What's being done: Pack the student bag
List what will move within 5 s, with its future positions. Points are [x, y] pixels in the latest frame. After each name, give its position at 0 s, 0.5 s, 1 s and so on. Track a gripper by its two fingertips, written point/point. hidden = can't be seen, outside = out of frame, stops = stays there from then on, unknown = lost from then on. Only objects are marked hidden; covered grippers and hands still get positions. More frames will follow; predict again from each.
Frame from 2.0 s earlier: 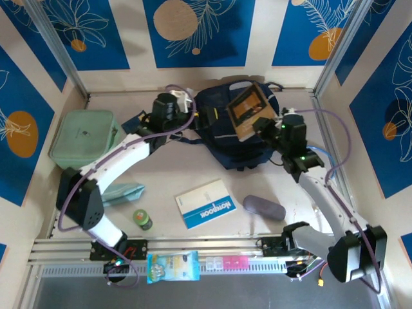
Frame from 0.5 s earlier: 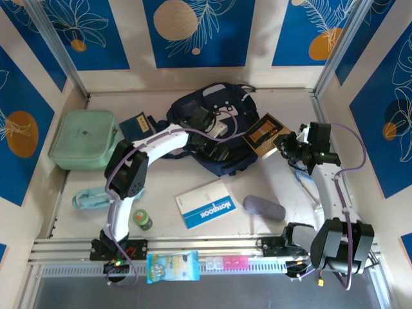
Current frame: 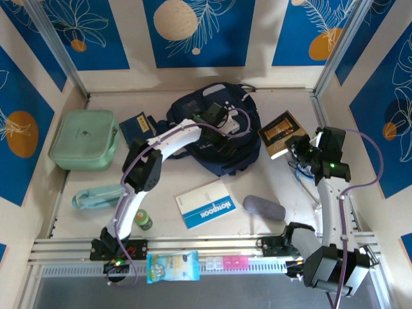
brown book: [283, 135] [284, 136] [288, 138] [289, 136] [260, 133] [239, 120] [232, 115] [227, 114] hidden hidden hidden
robot's left gripper: [221, 142]/[231, 152] [221, 142]/[229, 151] [226, 144]/[227, 146] [224, 120]/[225, 120] [229, 111]/[229, 111] [227, 107]/[227, 107] [225, 105]/[225, 105] stops
robot's right gripper: [288, 142]/[289, 144] [288, 143]/[290, 146] [293, 145]/[294, 148] [295, 147]/[297, 149] [261, 143]/[262, 145] [240, 124]/[241, 126] [231, 117]/[232, 119] [234, 117]/[235, 119] [221, 119]/[223, 121] [216, 112]/[220, 118] [239, 119]/[245, 130]

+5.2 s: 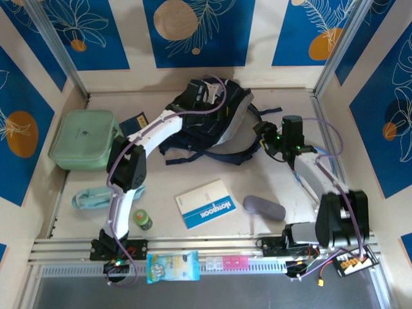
dark blue book with yellow label: [139, 133] [139, 133] [139, 133] [139, 133] [141, 146] [144, 159] [151, 165] [151, 165] [151, 165] [153, 163] [154, 159]
robot's left gripper: [226, 111]/[226, 111] [196, 128]/[215, 130] [148, 131]/[167, 128] [142, 131]/[154, 127] [143, 141]/[152, 139] [154, 163]/[162, 159] [144, 158]/[157, 150] [136, 171]/[147, 160] [138, 173]/[147, 164] [140, 171]/[147, 165] [149, 162]/[152, 157]
robot's right gripper: [255, 129]/[261, 141] [261, 130]/[275, 141] [233, 134]/[248, 142] [226, 137]/[241, 144] [224, 137]/[238, 144] [213, 136]/[227, 143] [176, 149]/[189, 149] [166, 160]/[172, 159] [168, 165]/[171, 165] stops

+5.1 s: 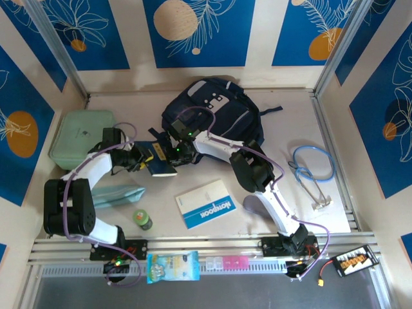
dark blue book with yellow label: [154, 158] [146, 151] [158, 122] [184, 104] [189, 97] [189, 99] [215, 103] [256, 118] [278, 134] [282, 140] [265, 139]
robot's left gripper: [149, 162]/[152, 158] [140, 154]/[141, 153] [151, 124]/[152, 124] [182, 109]/[182, 108] [184, 105]/[184, 104] [184, 106]/[184, 105] [178, 117]/[191, 108] [212, 126]/[231, 133] [227, 134]/[237, 143] [229, 134]/[233, 138] [221, 124]/[221, 124]
robot's right gripper: [170, 164]/[173, 163] [171, 163]/[178, 162] [195, 134]/[206, 140] [202, 118]/[206, 133] [198, 107]/[198, 118] [199, 106]/[199, 109] [219, 113]/[220, 114] [262, 125]/[263, 126] [283, 142]/[284, 144] [283, 149]/[284, 150] [287, 148]/[288, 150]

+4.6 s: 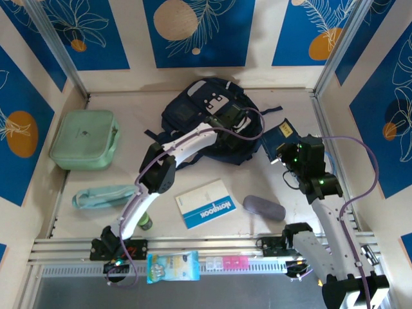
dark blue book with yellow label: [282, 140] [261, 139] [241, 137] hidden hidden hidden hidden hidden hidden hidden hidden
robot's left gripper: [230, 135]/[233, 137] [216, 116]/[217, 116] [214, 109]/[214, 109] [210, 103]/[210, 103] [210, 105]/[210, 105] [210, 106]/[210, 106] [209, 108]/[209, 108] [196, 121]/[211, 121] [175, 144]/[194, 145] [176, 174]/[191, 176] [179, 181]/[193, 184]
robot's right gripper: [283, 149]/[284, 150] [286, 148]/[288, 149] [254, 144]/[255, 145] [228, 126]/[229, 128] [213, 123]/[214, 124] [207, 119]/[212, 127] [225, 124]/[232, 135] [250, 133]/[263, 146] [225, 145]/[244, 152] [212, 166]/[230, 171] [212, 190]/[225, 193]

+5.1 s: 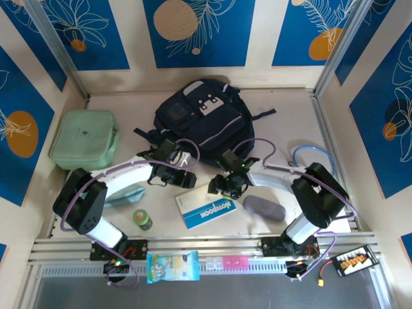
white and blue notebook: [205, 204] [191, 191] [187, 187] [188, 188] [188, 190] [188, 192] [188, 191] [188, 191] [188, 190] [196, 185] [191, 188]
robot's left gripper: [179, 181]/[193, 184] [167, 183]/[182, 183] [165, 181]/[181, 181] [165, 184]/[181, 184] [171, 197]/[182, 197] [172, 193]/[184, 192] [171, 193]/[183, 192] [170, 190]/[183, 190] [171, 192]/[182, 191] [184, 190]/[191, 188] [188, 188]/[197, 186]
robot's right gripper: [212, 193]/[225, 196] [197, 179]/[209, 180] [194, 173]/[205, 173] [198, 178]/[209, 178] [202, 179]/[213, 181] [203, 185]/[212, 187] stops

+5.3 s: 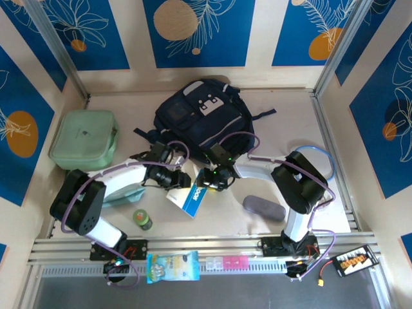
white and blue notebook: [188, 189] [187, 180] [184, 147] [184, 117] [189, 101] [190, 100] [197, 106] [234, 111] [267, 127] [275, 136] [275, 138]
robot's left gripper: [184, 189]/[190, 187] [181, 186]/[183, 186] [172, 163]/[172, 163] [181, 115]/[181, 115] [185, 105]/[185, 105] [189, 106]/[189, 106] [187, 112]/[188, 109] [188, 128]/[203, 126] [216, 132]/[228, 141] [220, 134]/[226, 140] [223, 137]/[223, 137]
robot's right gripper: [201, 187]/[210, 189] [201, 186]/[210, 188] [196, 162]/[210, 164] [209, 134]/[218, 143] [209, 117]/[211, 132] [200, 111]/[199, 120] [202, 116]/[202, 116] [238, 118]/[238, 118] [274, 137]/[274, 138] [277, 147]/[277, 148] [279, 149]/[279, 150]

